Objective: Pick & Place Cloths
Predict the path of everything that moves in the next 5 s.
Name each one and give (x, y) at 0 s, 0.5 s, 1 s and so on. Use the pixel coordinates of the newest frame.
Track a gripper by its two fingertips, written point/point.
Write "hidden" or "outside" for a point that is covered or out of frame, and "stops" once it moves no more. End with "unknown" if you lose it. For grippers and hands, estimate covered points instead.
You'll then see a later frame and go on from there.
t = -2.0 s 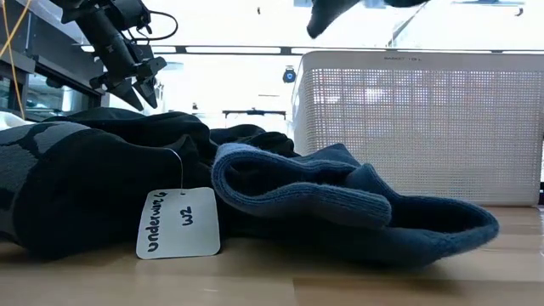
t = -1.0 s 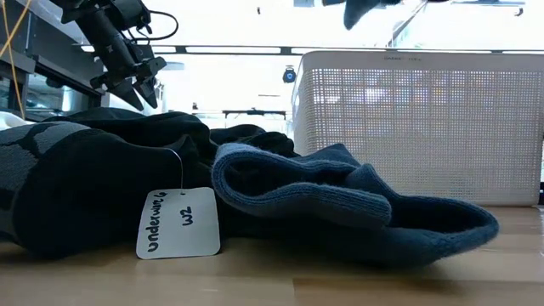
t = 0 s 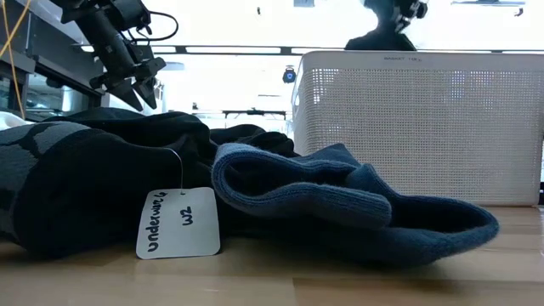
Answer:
black garment: (391, 109) (403, 133) (407, 138) (408, 139) (408, 139) (408, 139) (403, 141) (397, 143) stops
white laundry basket: (420, 128) (420, 128) (420, 128) (420, 128) (420, 128) (420, 128) (414, 131) (407, 134) (405, 135) stops
robot's left gripper: (143, 109)/(155, 107) (143, 109)/(155, 107) (143, 110)/(155, 108) (166, 80)/(171, 69) (165, 67)/(169, 56) stops
robot's right gripper: (372, 52)/(373, 52) (378, 88)/(379, 87) (378, 68)/(389, 68) (392, 15)/(392, 39) (397, 9)/(388, 42) (428, 72)/(415, 98) (413, 117)/(409, 131) (402, 130)/(402, 140) (394, 134)/(398, 146) (393, 136)/(397, 150) (415, 99)/(407, 129)

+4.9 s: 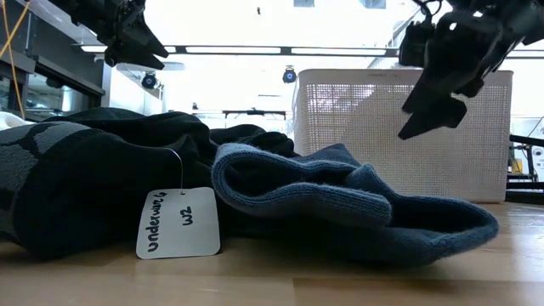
robot's left gripper: (164, 67)/(168, 56) (165, 63)/(166, 51) (168, 72)/(169, 59) (172, 87)/(170, 71) (175, 78)/(168, 62) (176, 77)/(169, 62) (186, 68)/(178, 51) (185, 73)/(178, 56) (184, 77)/(177, 63) stops
robot's right gripper: (406, 111)/(403, 136) (438, 63)/(415, 99) outside/(405, 45) outside/(406, 46) (439, 5)/(409, 50) outside/(422, 33) (459, 34)/(431, 71) (453, 25)/(429, 72) (428, 68)/(395, 93) (413, 139)/(371, 133) (380, 157)/(342, 165)

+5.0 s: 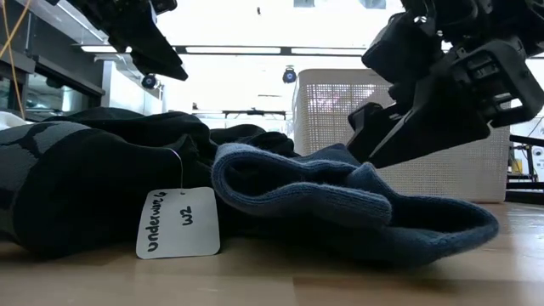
blue sock: (354, 204) (348, 208) (337, 215) (332, 220) (330, 226) (327, 227) (326, 224) (333, 219) (352, 167) (318, 66) (264, 40)
black sock: (285, 174) (285, 174) (285, 174) (285, 174) (285, 174) (285, 174) (285, 174) (285, 174) (297, 181) (292, 174) (306, 185)
robot's left gripper: (186, 76)/(180, 62) (186, 76)/(180, 62) (186, 75)/(180, 61) (186, 75)/(180, 62) (186, 75)/(180, 62) (186, 76)/(179, 63) (185, 77)/(179, 64) (185, 76)/(179, 63) (190, 71)/(185, 56) (213, 41)/(209, 28) outside
robot's right gripper: (380, 157)/(342, 165) (372, 145)/(347, 151) (402, 122)/(378, 142) (402, 117)/(374, 145) (408, 141)/(370, 171) (405, 156)/(366, 171) (394, 182)/(361, 186) (399, 209)/(399, 209) (361, 75)/(361, 75) outside outside

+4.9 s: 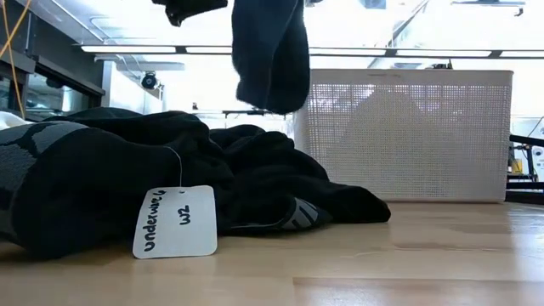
blue sock: (271, 41) (234, 39) (229, 23) (224, 24) (221, 29) (185, 51) (152, 74) (141, 101) (151, 117) hidden hidden
robot's left gripper: (227, 1)/outside (228, 5)/outside (240, 5)/outside outside outside (205, 35)/(205, 35) (171, 68)/(172, 68) (157, 105)/(157, 106) (156, 128)/(156, 128) (158, 138)/(158, 138) (161, 144)/(161, 144)
robot's right gripper: outside outside outside outside outside outside outside/(329, 11) outside/(360, 26) outside outside/(385, 8) (426, 1)/(404, 44)

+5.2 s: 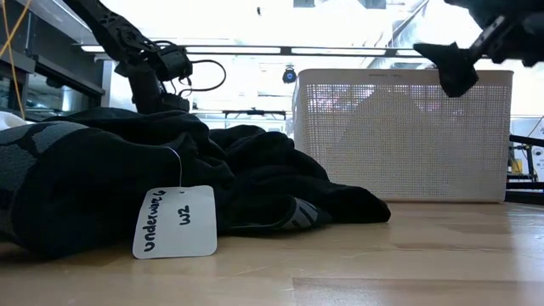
robot's left gripper: (161, 144)/(161, 144) (162, 144)/(162, 144) (163, 145)/(162, 145) (159, 144)/(159, 144) (152, 153)/(152, 154) (150, 160)/(150, 160) (148, 152)/(152, 155) (146, 127)/(158, 131) (146, 135)/(147, 135) (153, 135)/(153, 135) (141, 146)/(141, 146)
robot's right gripper: (443, 2)/(414, 46) (444, 45)/(419, 78) (448, 49)/(420, 80) (469, 43)/(430, 77) stops

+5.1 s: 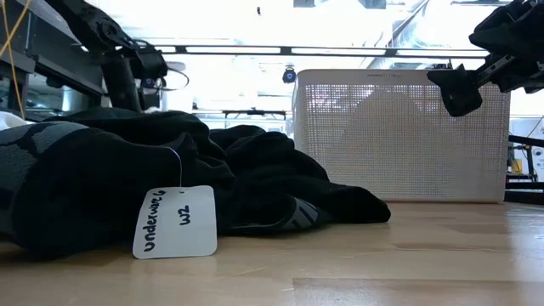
robot's left gripper: (140, 150)/(140, 150) (136, 169)/(136, 169) (143, 138)/(143, 138) (160, 110)/(160, 110) (163, 97)/(163, 97) (133, 102)/(133, 102) (102, 126)/(102, 126) (162, 127)/(165, 126) (246, 126)/(263, 117) (254, 157)/(275, 147) (229, 173)/(252, 167)

